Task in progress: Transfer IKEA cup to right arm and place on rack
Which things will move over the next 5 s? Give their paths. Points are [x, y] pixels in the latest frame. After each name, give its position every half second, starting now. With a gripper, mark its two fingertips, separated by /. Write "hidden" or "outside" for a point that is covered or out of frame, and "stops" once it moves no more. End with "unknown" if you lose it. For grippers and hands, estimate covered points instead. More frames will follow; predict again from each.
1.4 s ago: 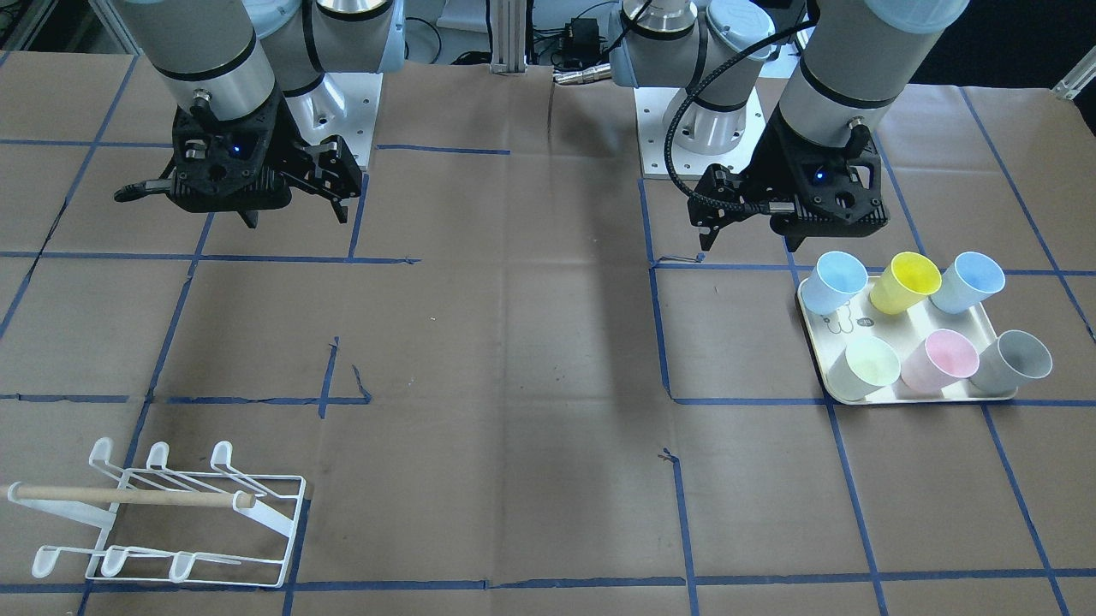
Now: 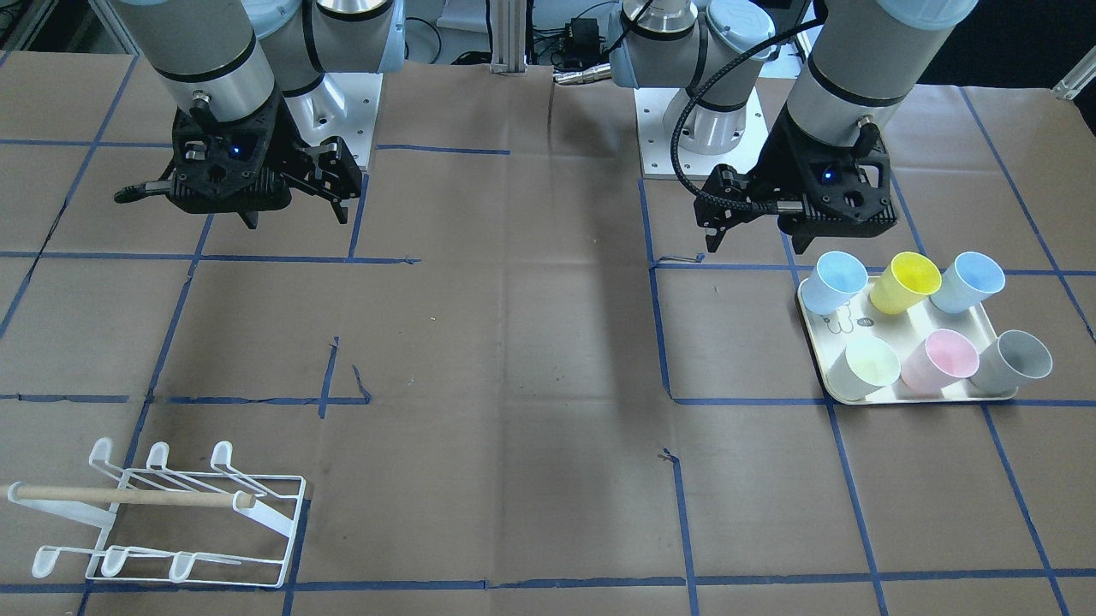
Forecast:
pale white cup: [863, 368] [863, 368] [863, 368] [863, 368] [863, 368] [863, 368] [864, 370] [865, 371] [870, 366] [881, 354] [893, 342]
robot's left gripper: [792, 248]/[714, 247] [844, 257]/[765, 252] [947, 262]/[870, 258] [952, 302]/[880, 297] [918, 348]/[853, 344] [880, 355]/[821, 351] [867, 358]/[812, 354] [860, 360]/[825, 357] [868, 364]/[867, 364] [904, 341]/[902, 341] [879, 319]/[877, 319]
robot's right gripper: [342, 216]/[261, 221] [345, 218]/[264, 224] [348, 241]/[265, 248] [375, 283]/[292, 299] [417, 309]/[345, 325] [442, 300]/[384, 314] [458, 287]/[410, 303] [457, 273]/[420, 294] [453, 260]/[421, 287] stops

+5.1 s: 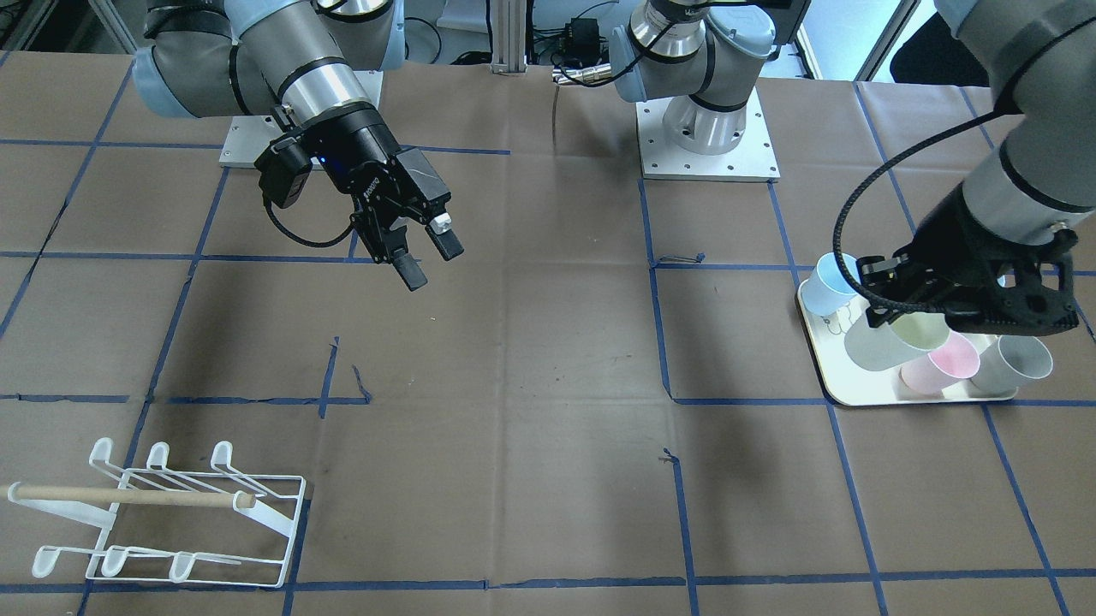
pale white cup: [894, 341] [813, 360] [733, 379] [645, 357] [569, 319] [542, 284] [533, 272] stops
robot's left gripper: [868, 318]/[866, 318] [778, 315]/[776, 315] [716, 348]/[714, 347] [626, 323]/[625, 321] [560, 275]/[559, 273] [540, 247]/[539, 246] [534, 237]/[533, 235] stops
robot's right gripper: [453, 257]/[421, 285] [447, 250]/[421, 280] [429, 256]/[412, 282] [408, 262]/[406, 282] [407, 258]/[414, 274] [423, 258]/[435, 267] [456, 256]/[461, 262] [482, 256]/[482, 257] [496, 269]/[493, 267] [519, 292]/[513, 286] [525, 298]/[519, 293]

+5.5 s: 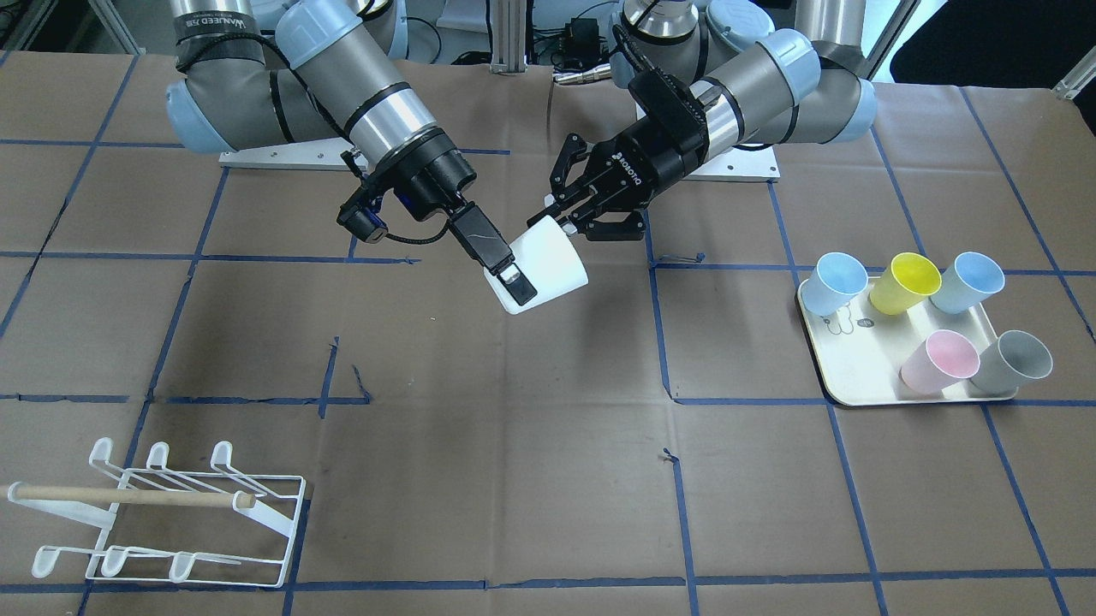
pale white cup: [536, 265] [535, 266] [517, 282] [452, 341] [364, 410] [256, 489] [149, 568] [122, 595] [140, 591] [167, 583] [195, 576]
robot's left gripper: [535, 238]/[531, 232] [557, 257]/[523, 211] [608, 272]/[554, 208] [694, 310]/[629, 248] [769, 372]/[697, 321] [790, 385]/[718, 365] [782, 321]/[707, 322] [802, 264]/[721, 270] [810, 240]/[727, 245] [846, 213]/[767, 211] [903, 206]/[834, 204]
robot's right gripper: [528, 298]/[522, 294] [527, 298]/[522, 294] [522, 307]/[517, 303] [456, 372]/[451, 370] [346, 445]/[322, 449] [194, 527]/[141, 526] [126, 603]/[55, 598] outside outside [178, 607]/[113, 602] [192, 598]/[102, 591]

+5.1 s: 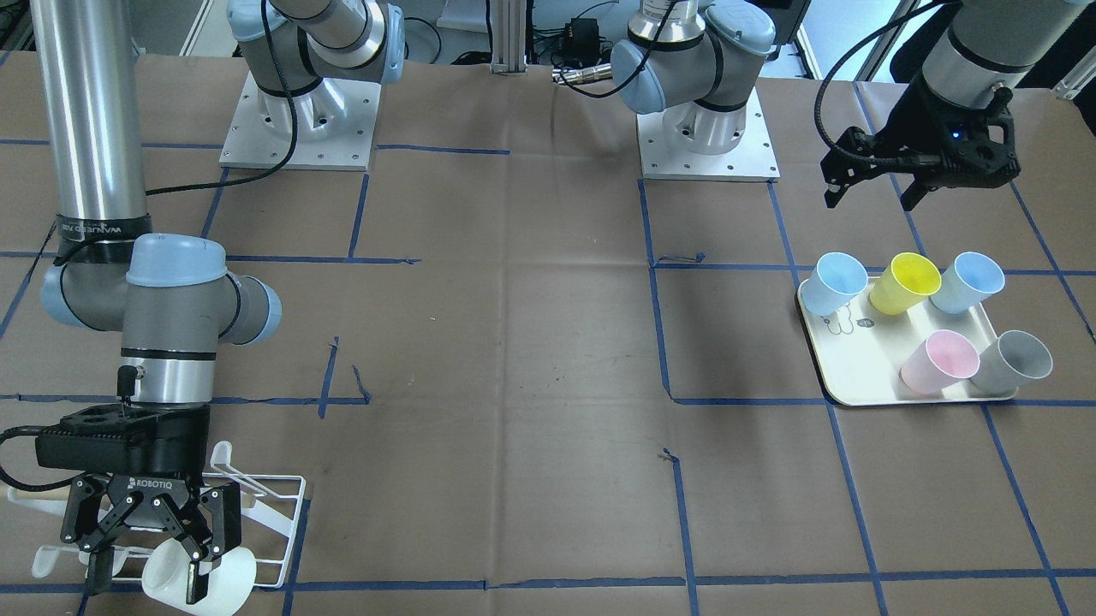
light blue cup: [834, 282] [834, 282] [834, 283] [834, 284] [834, 285] [844, 289] [859, 294] [850, 308] [827, 328] [780, 349] [681, 376]
robot's left gripper: [906, 206]/[838, 204] [893, 229]/[831, 228] [857, 257]/[800, 258] [852, 267]/[799, 270] [849, 270]/[800, 272] [828, 275]/[815, 275] [833, 279]/[832, 279] [879, 264]/[877, 264] [856, 277]/[854, 277] [761, 326]/[759, 326] [671, 352]/[669, 351]
robot's right gripper: [192, 598]/[102, 591] [177, 586]/[79, 580] [233, 506]/[119, 513] [310, 393]/[214, 410] [374, 312]/[309, 343] [382, 283]/[363, 314] [380, 243]/[376, 280] [379, 231]/[375, 273] [379, 231]/[375, 273] [380, 234]/[376, 275] [378, 237]/[384, 274]

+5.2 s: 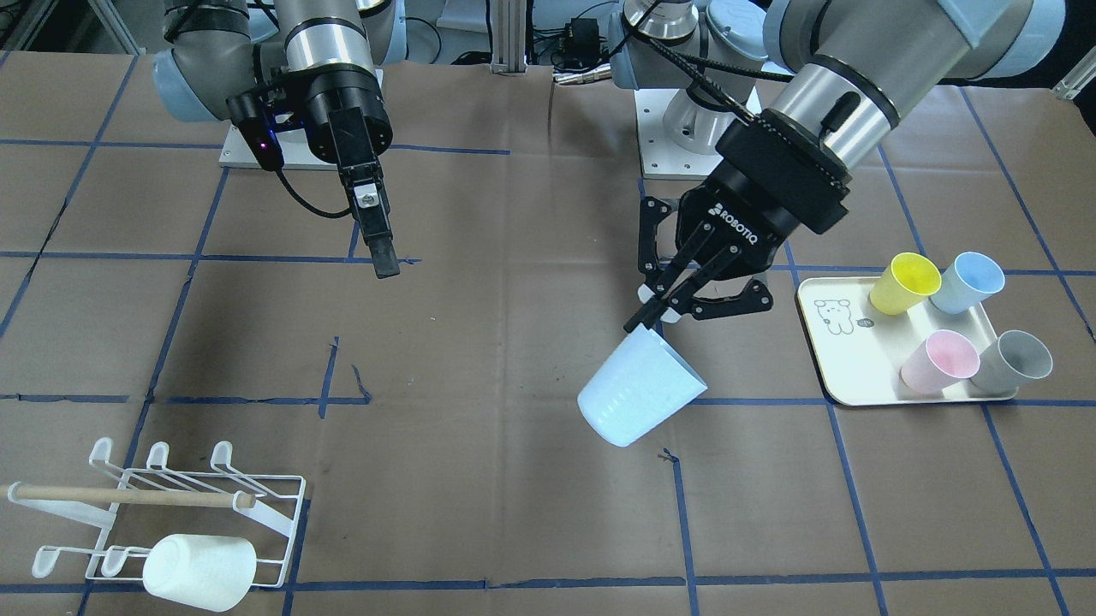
light blue cup: [641, 387] [577, 344] [530, 312] [527, 307] [526, 305] [526, 305] [526, 305] [526, 305] [531, 302] [538, 298] [524, 305]
robot's left gripper: [633, 338]/[631, 336] [562, 305]/[561, 304] [534, 272]/[533, 270] [532, 268]/[531, 266] [532, 267]/[531, 266] [532, 267]/[531, 266] [532, 267]/[531, 266] [532, 267]/[531, 266] [532, 268]/[531, 266] [551, 287]/[523, 245] [590, 298]/[545, 240]
robot's right gripper: [377, 239]/[388, 274] [394, 248]/[409, 275] [433, 266]/[443, 278] [459, 274]/[464, 276] [476, 282]/[478, 280] [499, 307]/[499, 302] [509, 323]/[507, 315] [511, 326]/[509, 319] [513, 330]/[511, 323] [526, 324]/[522, 318] [527, 325]/[523, 319]

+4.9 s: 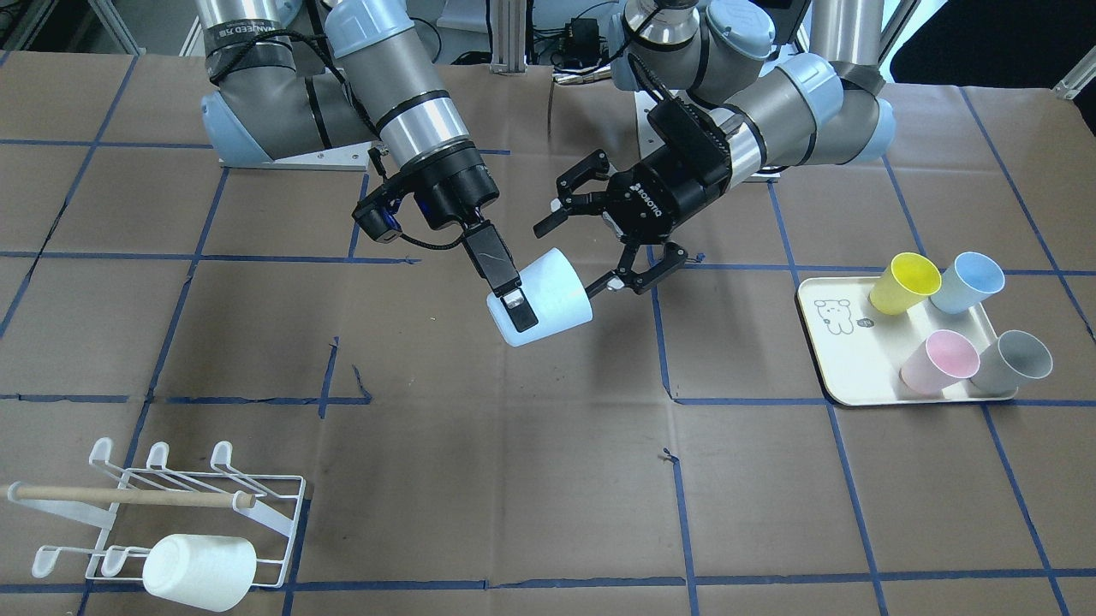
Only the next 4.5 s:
light blue cup: [539, 298] [450, 341] [360, 384] [227, 437] [74, 495] [49, 524] [31, 551] [15, 576] [37, 564] [68, 569]
robot's left gripper: [579, 294]/[536, 237] [689, 338]/[630, 283] [799, 413]/[723, 382] [800, 353]/[719, 347] [798, 271]/[720, 272] [800, 248]/[721, 248] [800, 245]/[721, 246] [785, 242]/[706, 243] stops
robot's right gripper: [527, 324]/[523, 318] [489, 351]/[490, 343] [365, 406]/[365, 400] [205, 451]/[176, 446] [76, 514]/[18, 501] outside outside outside [30, 591]/outside [36, 584]/outside

